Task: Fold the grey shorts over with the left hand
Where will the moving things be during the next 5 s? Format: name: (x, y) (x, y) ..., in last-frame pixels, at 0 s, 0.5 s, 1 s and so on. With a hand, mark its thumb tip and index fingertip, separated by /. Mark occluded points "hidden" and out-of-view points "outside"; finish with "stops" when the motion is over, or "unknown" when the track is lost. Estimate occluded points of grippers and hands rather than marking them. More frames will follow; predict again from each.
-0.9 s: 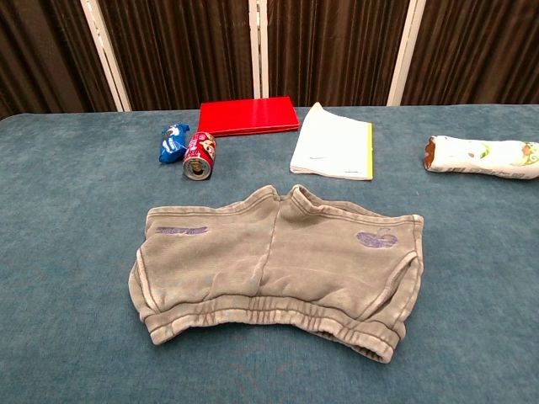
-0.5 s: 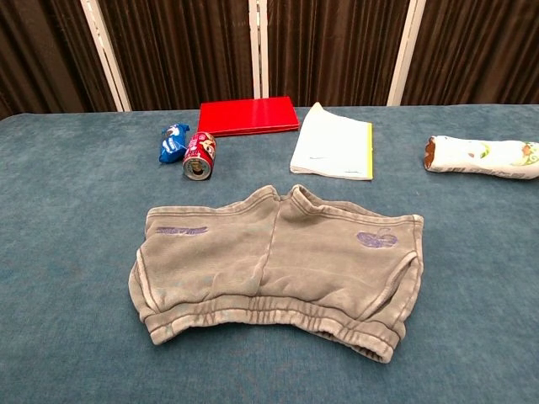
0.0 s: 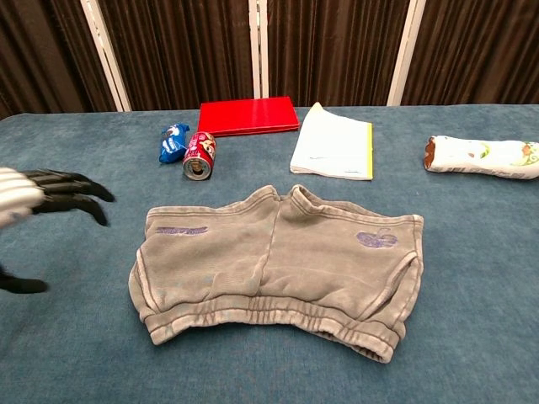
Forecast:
grey shorts: (280, 268) (280, 268) (280, 268) (278, 266) (234, 274) (150, 286) (105, 288) (135, 290) (140, 298) stops
left robot hand: (46, 287)/(107, 224) (100, 306)/(154, 256) (137, 313)/(182, 276) (142, 292)/(160, 277) (82, 287)/(104, 271) (0, 285)/(12, 269) (0, 240)/(0, 226) (128, 279)/(148, 282) (145, 317)/(166, 330) (158, 316)/(229, 315) (130, 252)/(211, 183)

